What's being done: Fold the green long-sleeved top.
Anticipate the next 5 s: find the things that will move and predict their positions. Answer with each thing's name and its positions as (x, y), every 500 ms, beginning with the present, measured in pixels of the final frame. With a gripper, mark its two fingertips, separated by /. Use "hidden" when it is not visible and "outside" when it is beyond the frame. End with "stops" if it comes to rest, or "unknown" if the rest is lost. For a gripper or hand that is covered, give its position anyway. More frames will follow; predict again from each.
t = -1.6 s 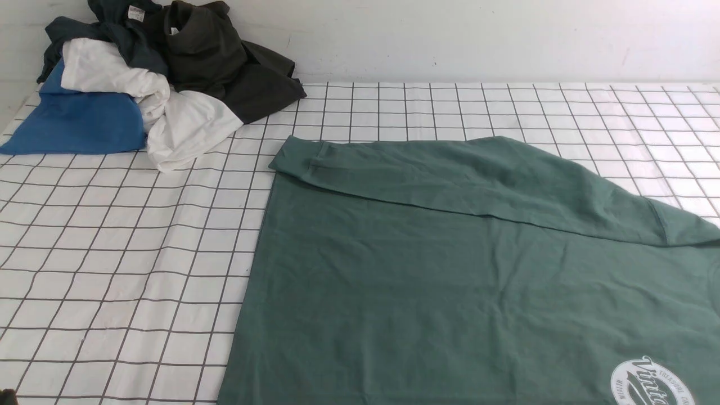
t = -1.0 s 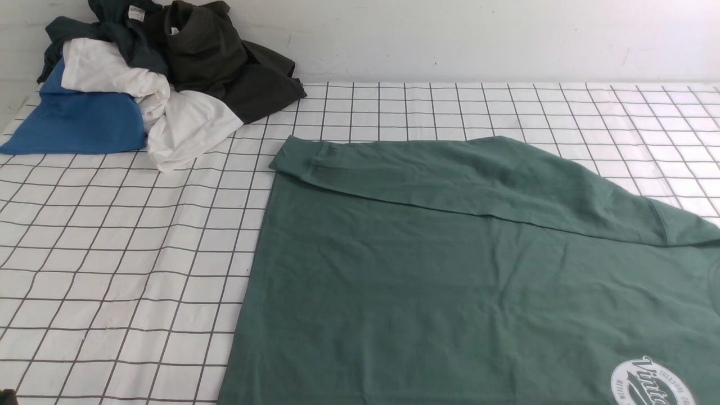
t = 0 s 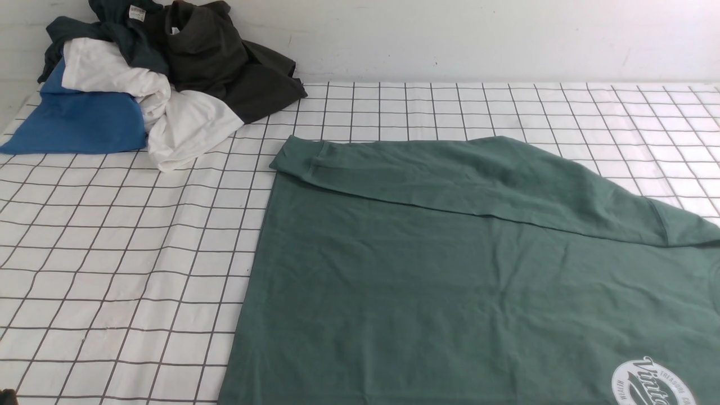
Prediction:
robot's left gripper: (7, 404)/(7, 404) (17, 404)/(17, 404) (71, 388)/(71, 388) (53, 337)/(53, 337) (108, 401)/(110, 402) outside outside outside (245, 378)/(246, 380) (263, 211)/(265, 212) (249, 218)/(271, 230)
robot's right gripper: outside outside outside outside outside (671, 398)/(671, 398) (673, 392)/(673, 392) (672, 390)/(672, 390) (670, 379)/(670, 379) (678, 376)/(678, 376) (678, 353)/(678, 353)

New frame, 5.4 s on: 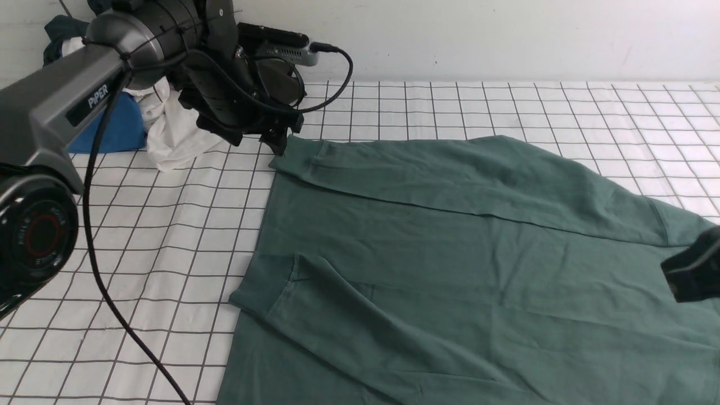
robot's left gripper: (244, 143)/(280, 152) (267, 161)/(294, 164) (275, 166)/(278, 166) (272, 132)/(272, 132) (263, 164)/(281, 165) (275, 165)/(297, 163) (281, 147)/(284, 147) (276, 148)/(279, 148) (272, 168)/(285, 169) (271, 167)/(286, 168) (274, 158)/(278, 158)
robot's right gripper: (674, 279)/(674, 279) (656, 259)/(656, 259) (654, 259)/(654, 259) stops

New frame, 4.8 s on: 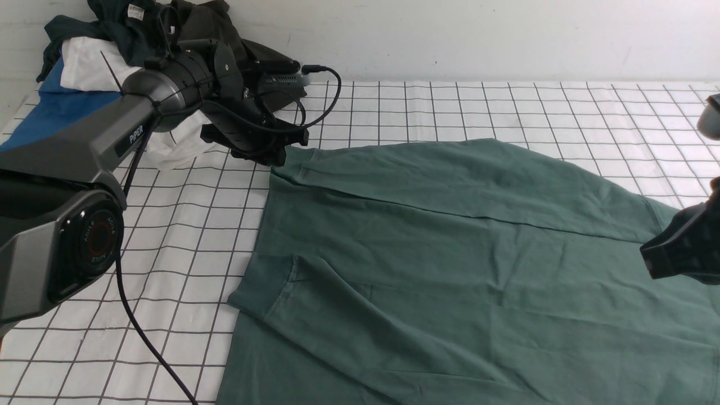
green long-sleeved top: (471, 287) (470, 287) (466, 292) (464, 298) (464, 299) (464, 299) (464, 299) (452, 302) (419, 308) stops
robot's left gripper: (271, 160)/(284, 160) (274, 152)/(276, 152) (241, 129)/(243, 129) (231, 304)/(239, 307) (149, 297)/(186, 326) outside outside outside outside outside outside
robot's right gripper: (650, 258)/(650, 258) (650, 258)/(650, 258) (662, 260)/(662, 260) (692, 269)/(692, 269) (715, 306)/(715, 306) (701, 379)/(701, 379) (704, 378)/(704, 378) (698, 384)/(709, 371) outside outside outside

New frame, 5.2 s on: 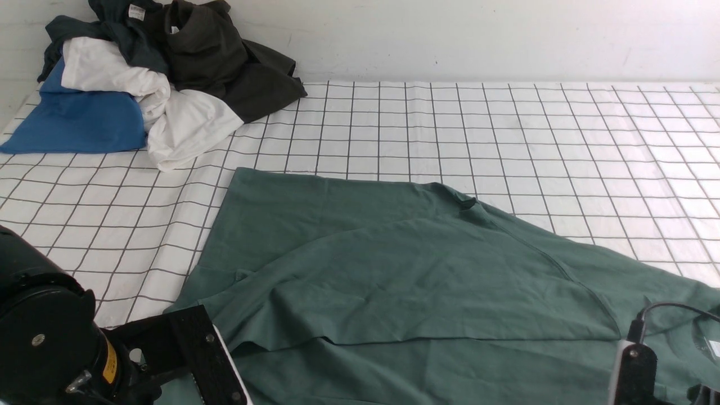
green long-sleeved top: (419, 308) (407, 304) (407, 262) (407, 236) (415, 237) (423, 238) (421, 235) (416, 231) stops
robot's left gripper: outside (122, 383)/(123, 386) (150, 180)/(152, 182) (189, 136)/(191, 137) (213, 162)/(215, 164) (191, 123)/(217, 135) (215, 118)/(221, 120) (237, 122)/(237, 122) (274, 110)/(274, 110) (291, 114)/(291, 114) (290, 113)/(290, 113)
robot's right gripper: outside (646, 379)/(647, 376) (616, 227)/(617, 225) (583, 198)/(584, 196) (566, 180)/(569, 178) (540, 176)/(566, 164) (456, 212)/(457, 211) (527, 137)/(527, 137) (706, 204)/(708, 204) (670, 280)/outside (677, 277)/(697, 280)

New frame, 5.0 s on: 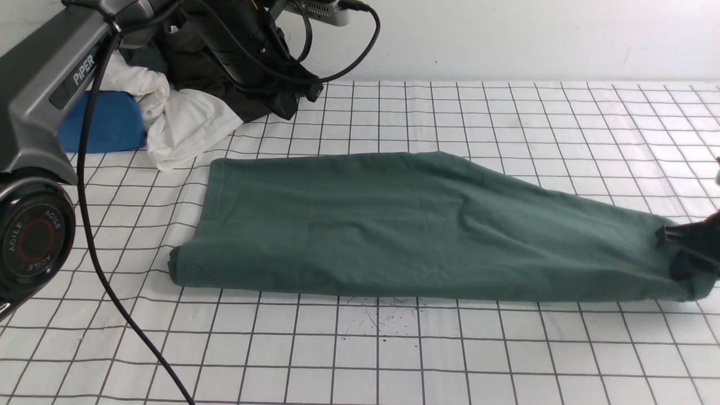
green long-sleeved top: (416, 232) (479, 226) (406, 226) (397, 231) (387, 236) (381, 239) stops
robot's left gripper: (290, 113)/(290, 113) (243, 18)/(243, 18) outside outside (7, 122)/(7, 122) outside outside stops
robot's right gripper: (677, 277)/(697, 280) outside (362, 145)/(369, 142) (267, 185)/(290, 178) (337, 133)/(355, 120) (473, 144)/(473, 144) outside outside outside outside outside

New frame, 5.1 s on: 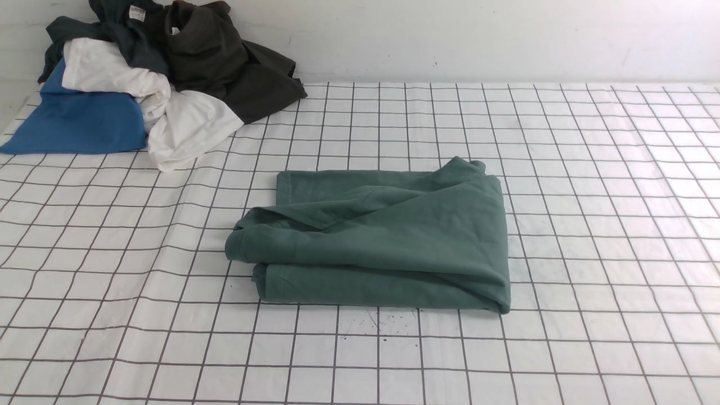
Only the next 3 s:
robot's left gripper: outside outside (1, 341)/(1, 341) (23, 401)/(23, 401) stops

